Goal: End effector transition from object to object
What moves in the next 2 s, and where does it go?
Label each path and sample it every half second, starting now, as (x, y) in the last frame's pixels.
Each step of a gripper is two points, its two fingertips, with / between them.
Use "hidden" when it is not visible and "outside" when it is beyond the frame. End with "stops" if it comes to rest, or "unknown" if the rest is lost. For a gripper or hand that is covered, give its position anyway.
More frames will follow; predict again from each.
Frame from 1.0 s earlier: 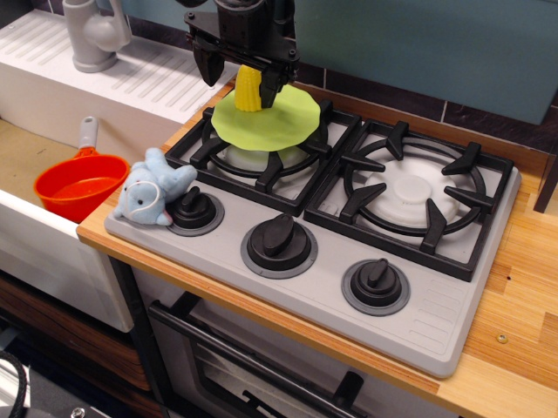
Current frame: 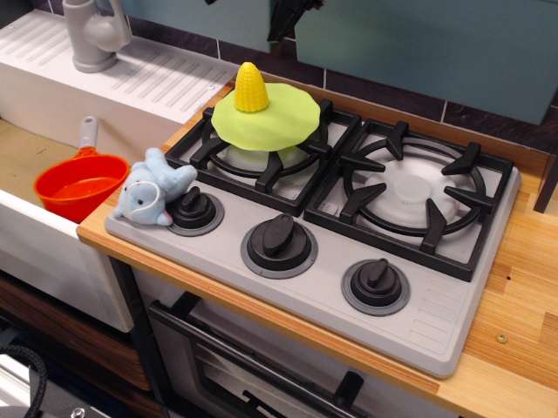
black robot gripper: (209, 3)/(273, 43) (157, 57)/(222, 91) (131, 147)/(193, 174) (145, 165)/(205, 187) (145, 172)/(203, 192)

